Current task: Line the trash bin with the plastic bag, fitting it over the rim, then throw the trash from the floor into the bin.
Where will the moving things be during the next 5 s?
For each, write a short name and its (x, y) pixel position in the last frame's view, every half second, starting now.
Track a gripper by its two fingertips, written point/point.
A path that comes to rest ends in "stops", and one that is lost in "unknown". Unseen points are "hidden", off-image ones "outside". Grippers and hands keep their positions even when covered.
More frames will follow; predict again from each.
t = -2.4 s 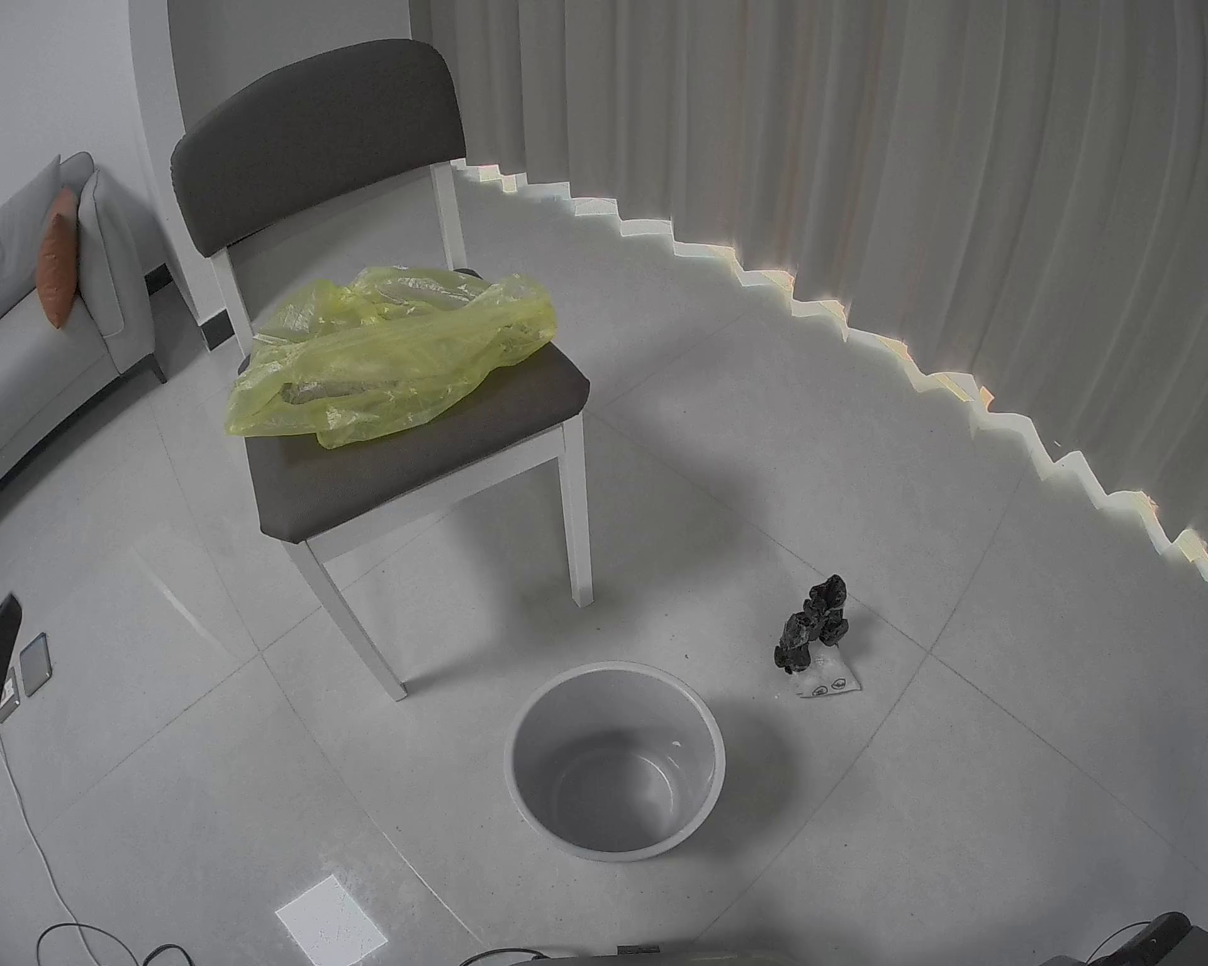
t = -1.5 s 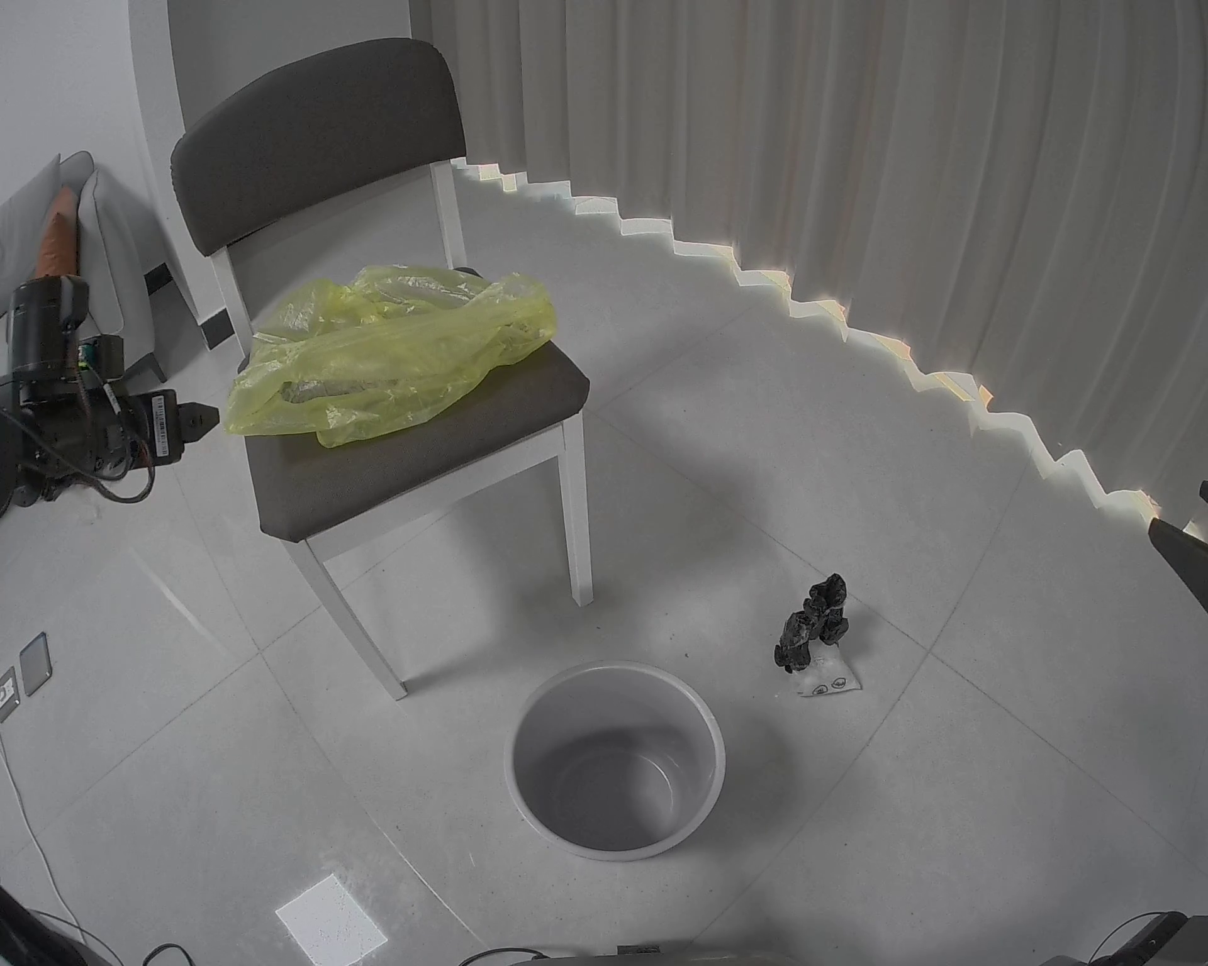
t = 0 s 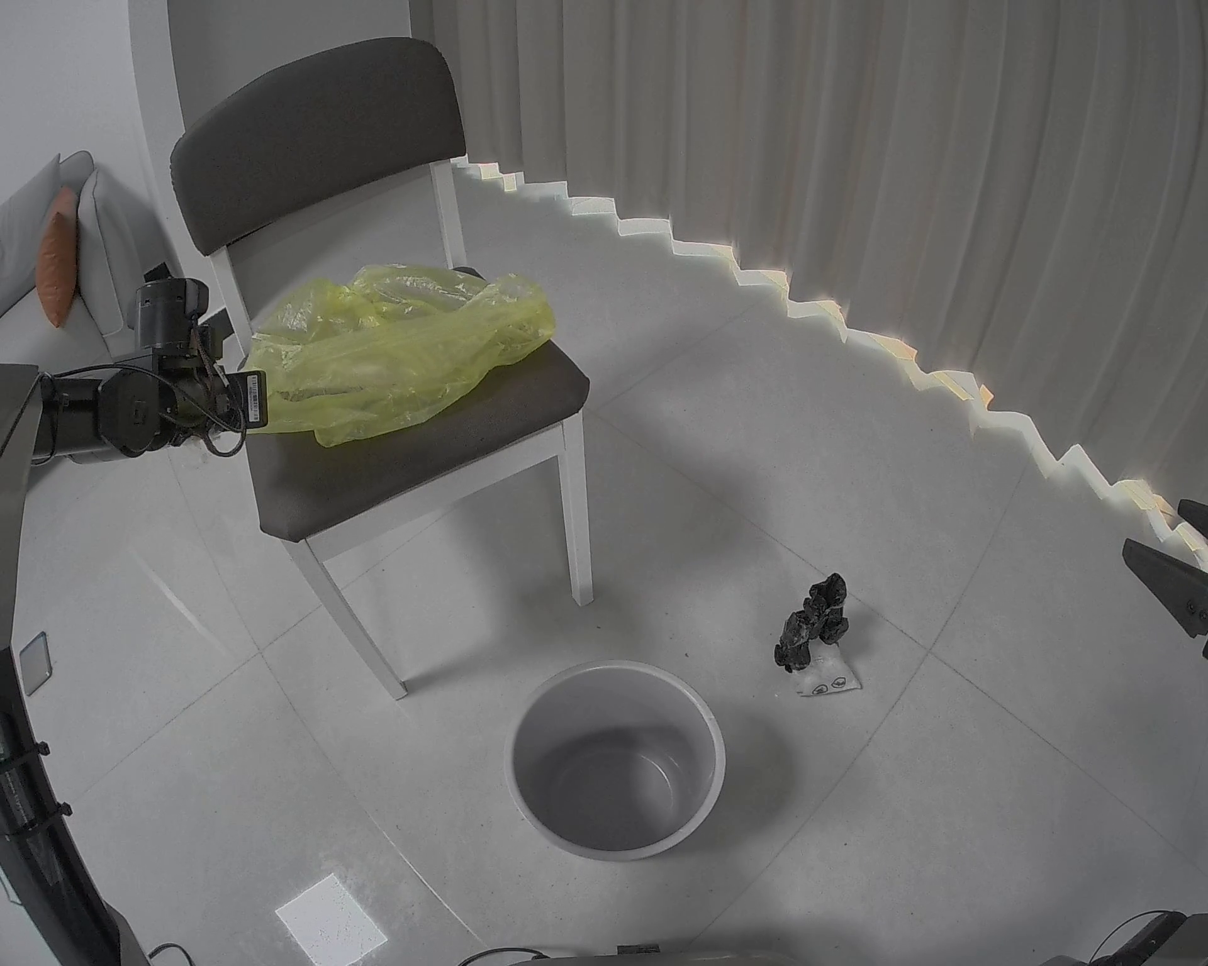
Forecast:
yellow plastic bag: (387, 353) (389, 353) (324, 347) (422, 416) (585, 464) (613, 478) (605, 486) (595, 487) (600, 472) (622, 471) (637, 505)
robot's left gripper: (247, 404)/(251, 404) (239, 342)/(243, 342) (216, 213)/(221, 215) (294, 206)/(299, 211) (386, 267)/(391, 275) (439, 240)/(445, 248) (470, 235)/(477, 243) (482, 226)/(489, 235) (508, 175)/(516, 183) (515, 170)/(523, 177) (490, 211)/(499, 218)
robot's right gripper: (1129, 545)/(1181, 510) (1116, 564)/(1166, 522) (1106, 592)/(1151, 539) (1092, 604)/(1131, 552) (1059, 560)/(1097, 539) (1010, 591)/(1049, 571) (984, 600)/(1025, 578) (930, 650)/(976, 622) (882, 684)/(930, 649) (846, 669)/(880, 641) (871, 660)/(873, 659)

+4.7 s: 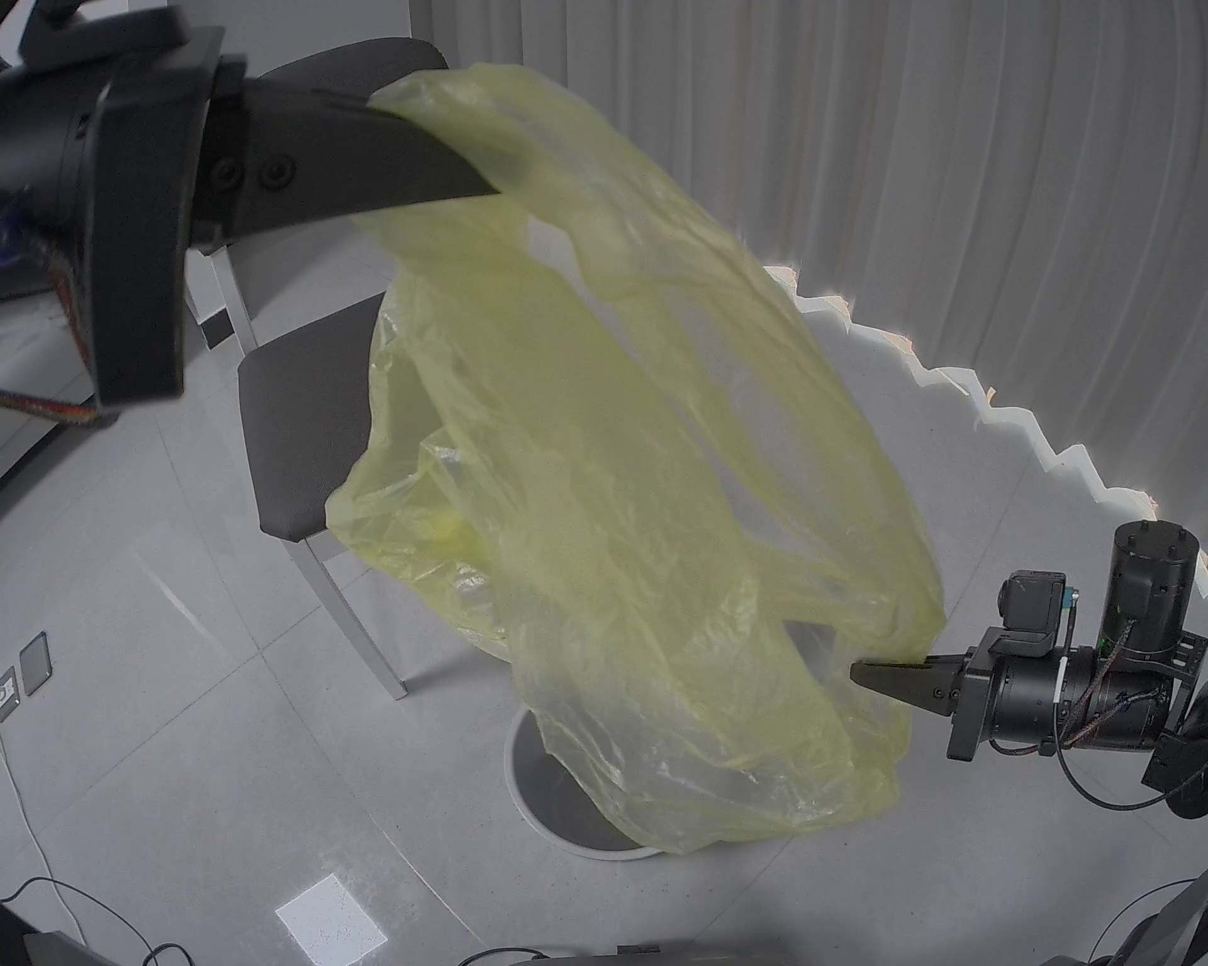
yellow plastic bag: (632, 475) (640, 524) (644, 599) (653, 662) (664, 713) (655, 751) (638, 778) (627, 802) stops
robot's left gripper: (522, 169)/(530, 176) (435, 249)/(444, 254) (430, 387)/(440, 388) (458, 575)/(466, 577) (502, 628)/(507, 628) (488, 687)/(493, 688) (469, 728)/(473, 729) (461, 767)/(465, 767) stops
robot's right gripper: (855, 672)/(859, 669) (875, 656)/(877, 654) (836, 704)/(839, 703) (818, 743)/(821, 741) (803, 751)/(806, 750) (790, 760)/(793, 759) (750, 763)/(753, 762) (750, 782)/(753, 781) (754, 777)/(757, 776) (742, 800)/(803, 768) (730, 755)/(793, 711)

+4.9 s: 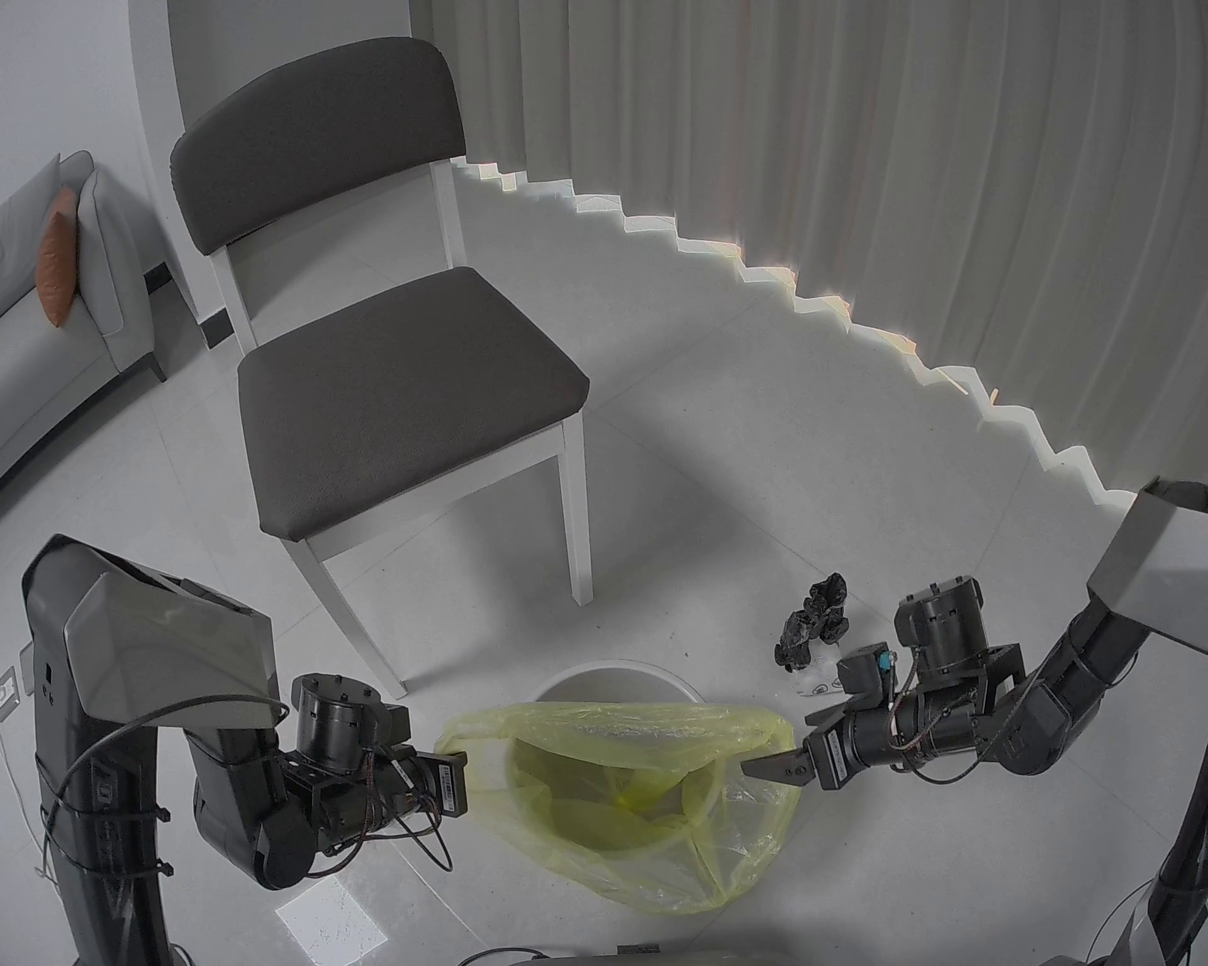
yellow plastic bag: (629, 794) (629, 794) (629, 794) (629, 791) (627, 772) (621, 751) (621, 744) (621, 750) stops
robot's left gripper: (462, 760)/(466, 761) (429, 751)/(511, 766) (422, 741)/(505, 758) (418, 729)/(502, 746) (414, 718)/(498, 733) (414, 715)/(498, 729) (412, 718)/(496, 733) (407, 716)/(490, 729) (417, 697)/(498, 708) stops
robot's right gripper: (745, 766)/(807, 724) (664, 734)/(727, 677) (631, 729)/(689, 675) (656, 725)/(669, 713) (678, 664)/(680, 661) (663, 626)/(666, 624) (654, 622)/(680, 605) (654, 593)/(716, 556) (685, 676)/(743, 633) (685, 671)/(698, 661) (693, 665)/(696, 663)

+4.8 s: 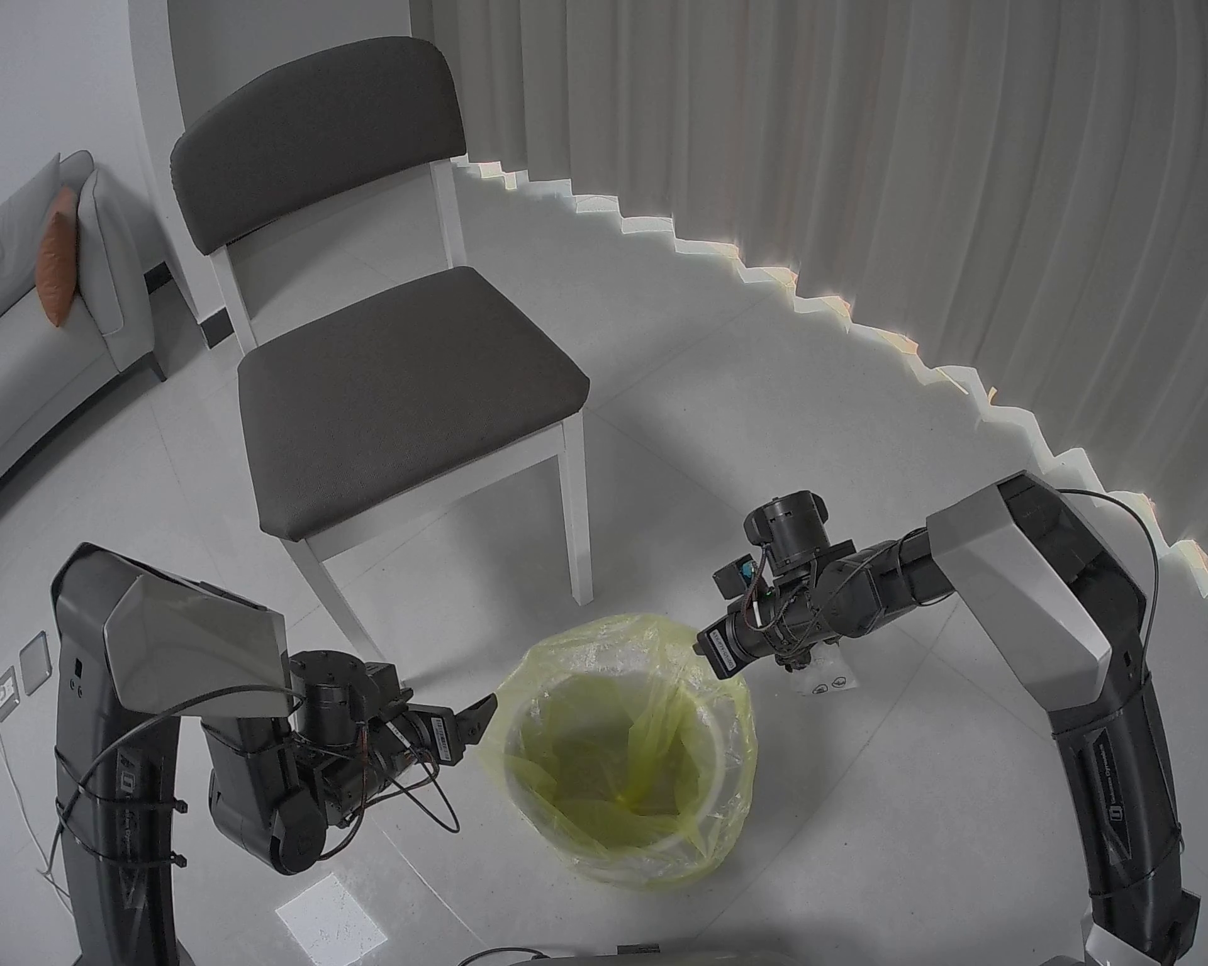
yellow plastic bag: (621, 751) (618, 762) (617, 763) (617, 762) (617, 773) (617, 783) stops
crumpled black plastic: (812, 623) (812, 623) (812, 623) (812, 623) (813, 632) (813, 642) (813, 642) (813, 642) (809, 640) (806, 555) (776, 521)
white printed wrapper: (825, 670) (825, 670) (825, 670) (825, 670) (827, 677) (829, 685) (829, 685) (829, 685) (827, 683) (816, 600) (770, 598)
robot's left gripper: (415, 696)/(495, 705) (411, 693)/(490, 701) (412, 688)/(492, 695) (418, 669)/(506, 680) (420, 662)/(511, 672) (412, 666)/(504, 676) (405, 683)/(498, 694) (408, 692)/(501, 704) (408, 694)/(501, 704) (404, 690)/(497, 699) (387, 687)/(482, 695)
robot's right gripper: (700, 649)/(703, 647) (676, 680)/(701, 664) (701, 643)/(763, 608) (756, 620)/(817, 592) (791, 597)/(851, 575) (804, 620)/(861, 607) (796, 648)/(850, 640) (794, 631)/(848, 622) (813, 647)/(827, 644) (821, 563)/(824, 563) (803, 530)/(806, 529)

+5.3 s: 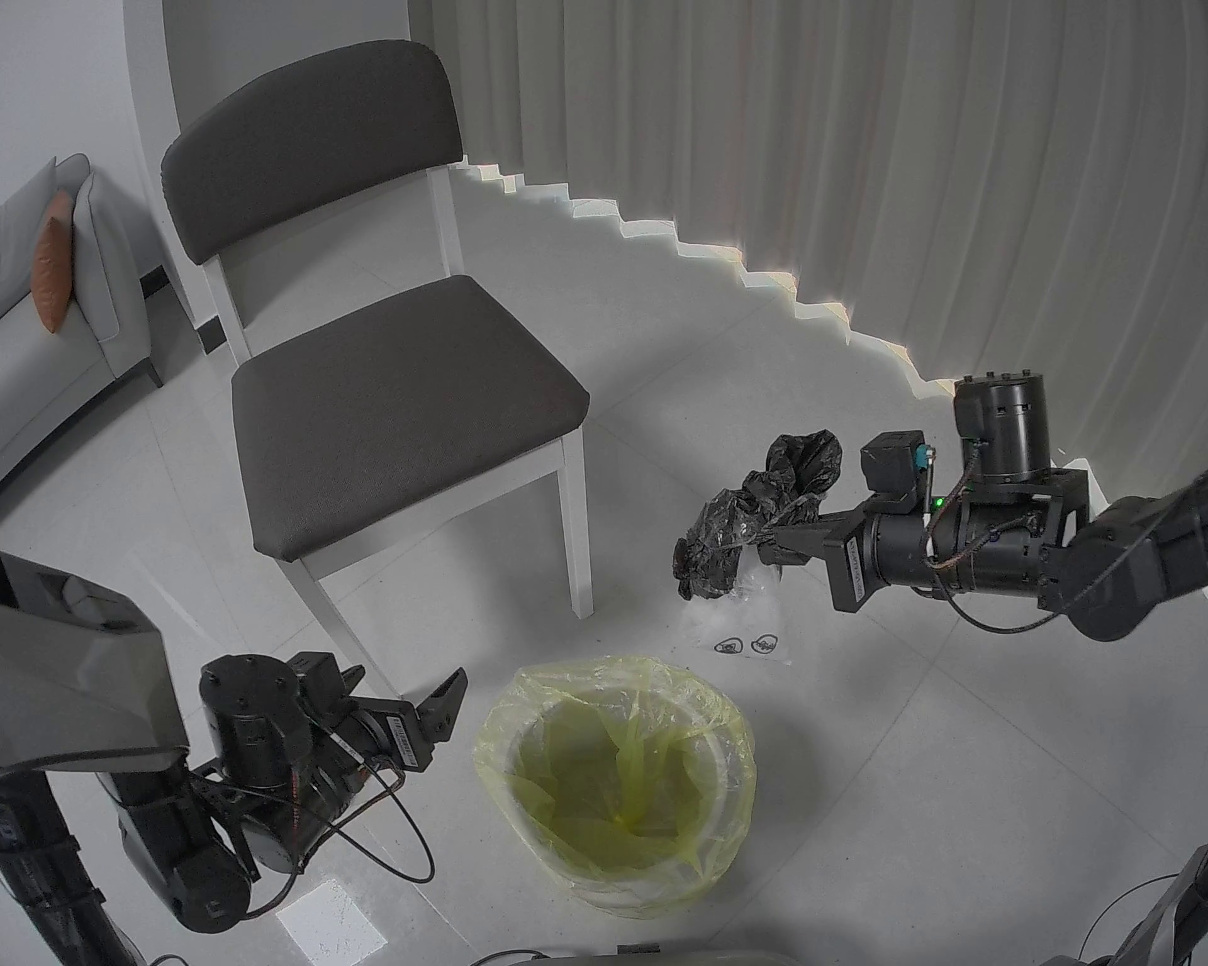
crumpled black plastic: (753, 511) (701, 564) (649, 617) (599, 659) (574, 706) (570, 708) (573, 701) (578, 711) (579, 770) stops
white printed wrapper: (738, 611) (700, 663) (662, 715) (621, 745) (601, 777) (597, 774) (600, 766) (605, 775) (634, 802) stops
robot's left gripper: (366, 674)/(463, 682) (303, 654)/(402, 662) (276, 619)/(375, 625) (282, 610)/(383, 620) (294, 615)/(396, 629) (297, 620)/(399, 632) (305, 626)/(407, 639) stops
robot's right gripper: (778, 536)/(782, 534) (752, 587)/(756, 583) (676, 653)/(680, 648) (621, 688)/(624, 684) (589, 731)/(592, 727) (585, 743)/(588, 739) (613, 684)/(616, 681) (599, 727)/(602, 724) (588, 765)/(636, 717) (651, 708)/(718, 656) (697, 707)/(762, 664)

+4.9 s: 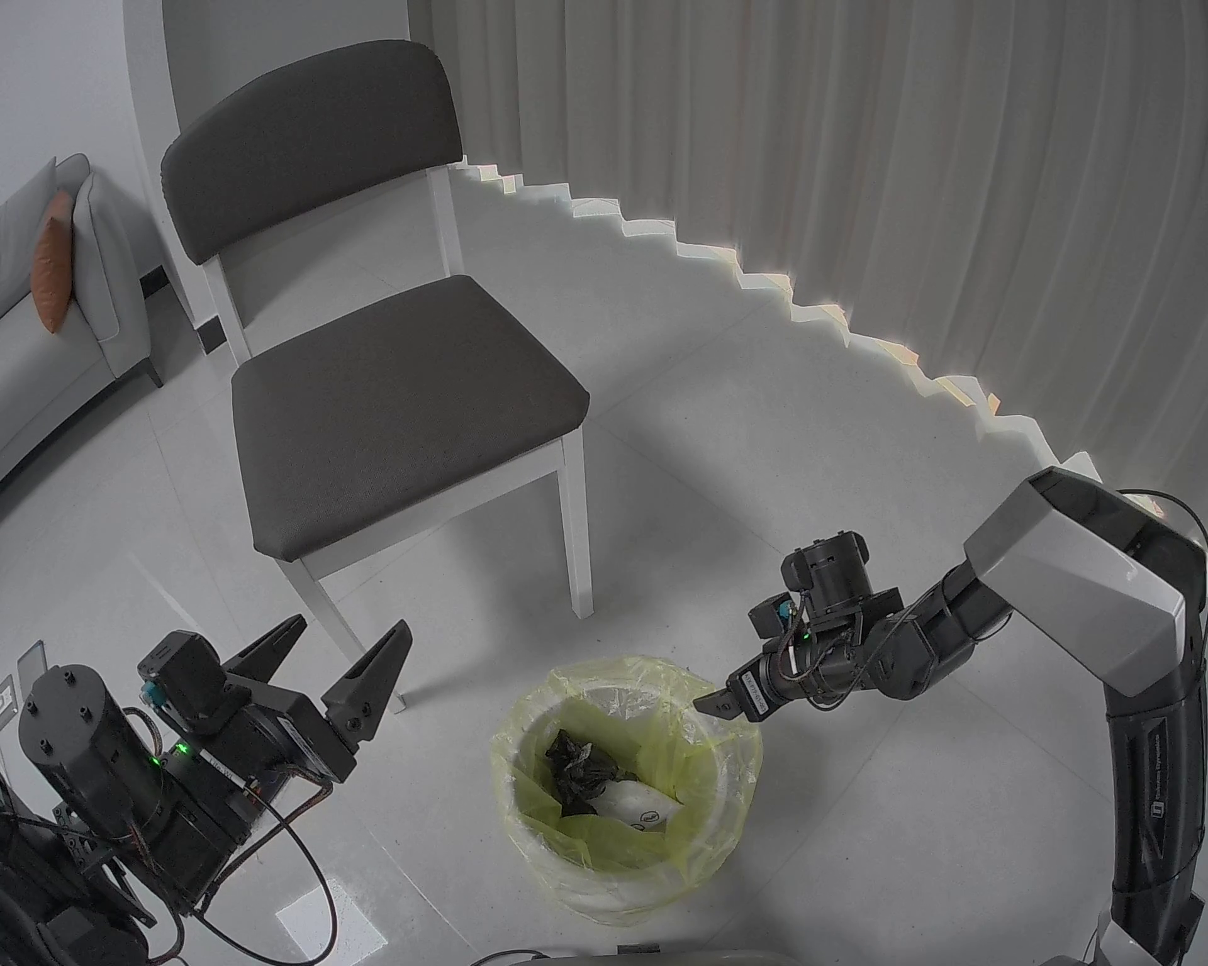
crumpled black plastic: (581, 772) (581, 772) (581, 772) (581, 772) (580, 773) (576, 777) (576, 777) (576, 777) (566, 785) stops
robot's left gripper: (307, 626)/(408, 639) (308, 629)/(410, 641) (308, 629)/(409, 641) (310, 630)/(410, 641) (313, 634)/(413, 643) (316, 637)/(416, 646) (322, 640)/(422, 649) (321, 639)/(420, 648) (320, 639)/(420, 648) (331, 651)/(430, 658) (361, 641)/(463, 655)
robot's right gripper: (699, 702)/(764, 659) (694, 727)/(757, 684) (715, 719)/(733, 705) (721, 703)/(724, 701) (719, 694)/(722, 692) (696, 667)/(699, 665) (698, 676)/(700, 674) (705, 711)/(708, 709) (686, 719)/(728, 684) (692, 662)/(757, 614) (740, 557)/(814, 506)

